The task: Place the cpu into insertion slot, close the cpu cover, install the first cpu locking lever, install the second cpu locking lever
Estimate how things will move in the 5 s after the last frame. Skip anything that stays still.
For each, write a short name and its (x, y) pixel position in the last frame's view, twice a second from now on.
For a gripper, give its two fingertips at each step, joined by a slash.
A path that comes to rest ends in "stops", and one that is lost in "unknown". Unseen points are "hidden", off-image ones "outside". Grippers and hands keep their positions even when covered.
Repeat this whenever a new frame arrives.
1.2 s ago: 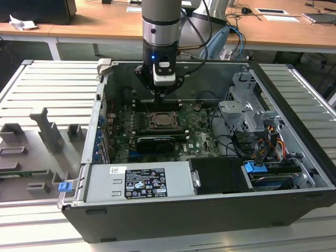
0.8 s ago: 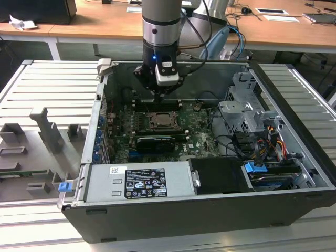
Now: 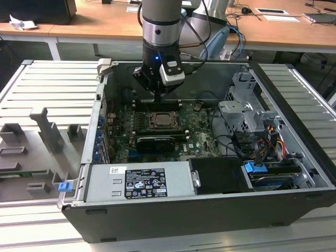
gripper: (158, 104)/(157, 104) (157, 104)/(157, 104) (157, 104)/(156, 104) (153, 104)/(153, 104) (146, 105)/(146, 105) (139, 106)/(139, 106) (138, 105)/(138, 105) (137, 103)/(137, 103) (137, 102)/(137, 102) (137, 102)/(137, 102) (140, 102)/(140, 102)

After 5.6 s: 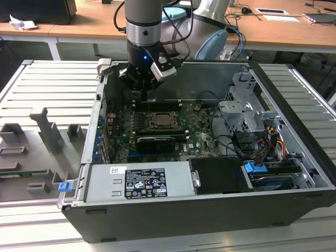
metal cpu locking lever: (149, 106) (152, 106) (158, 107) (160, 108) stops
gripper: (144, 102)/(144, 102) (149, 102)/(149, 102) (154, 102)/(154, 102) (157, 102)/(157, 102) (157, 103)/(157, 103) (157, 104)/(157, 104) (158, 105)/(157, 105) (158, 106)/(158, 106) (160, 106)/(160, 106) (162, 107)/(162, 107) (164, 107)/(164, 107)

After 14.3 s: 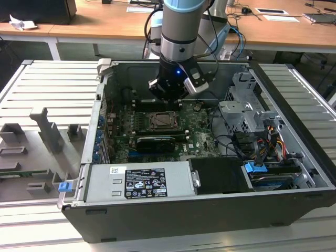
gripper: (170, 111)/(169, 111) (170, 112)/(170, 112) (171, 110)/(170, 111) (171, 115)/(171, 115) (171, 118)/(171, 118) (171, 121)/(171, 121) (167, 122)/(166, 122) (163, 123)/(163, 123) (159, 125)/(159, 125) (156, 127)/(156, 127) (154, 128)/(154, 128)

